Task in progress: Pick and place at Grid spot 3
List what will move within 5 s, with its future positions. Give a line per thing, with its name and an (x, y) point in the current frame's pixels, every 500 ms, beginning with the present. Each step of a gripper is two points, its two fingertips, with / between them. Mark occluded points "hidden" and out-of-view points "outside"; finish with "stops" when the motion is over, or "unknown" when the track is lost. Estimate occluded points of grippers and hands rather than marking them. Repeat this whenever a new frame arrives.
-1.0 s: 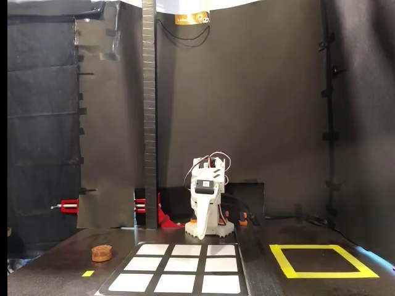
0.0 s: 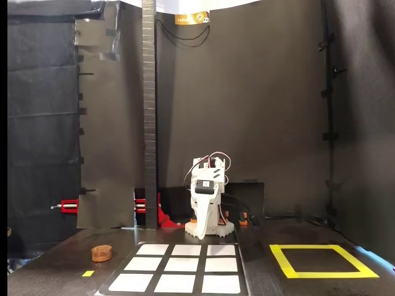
gripper: (190, 232)/(190, 232) (191, 232)/(191, 232) (183, 220)/(183, 220) (176, 223)/(176, 223) (164, 225)/(164, 225) (110, 214)/(110, 214) (92, 214)/(92, 214) (90, 217)/(103, 227) (82, 250)/(97, 264) (86, 260)/(94, 268) (86, 258)/(94, 265)

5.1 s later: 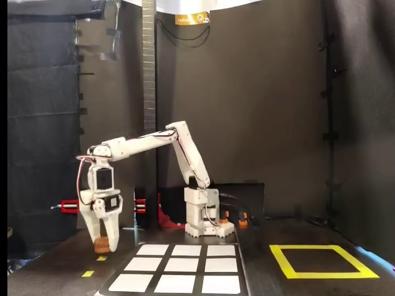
brown wooden disc: (104, 245) (120, 211) (143, 208) (173, 211) (170, 221) (142, 249) (129, 271) (130, 274) stops
gripper: (89, 250)/(98, 256) (106, 216)/(114, 221) (129, 215)/(134, 219) (168, 221)/(165, 225) (162, 224)/(155, 229) (120, 258)/(121, 266) (114, 282)/(116, 293) (114, 283)/outside (119, 269)/(128, 290) (135, 235)/(144, 248) (164, 228)/(149, 239)

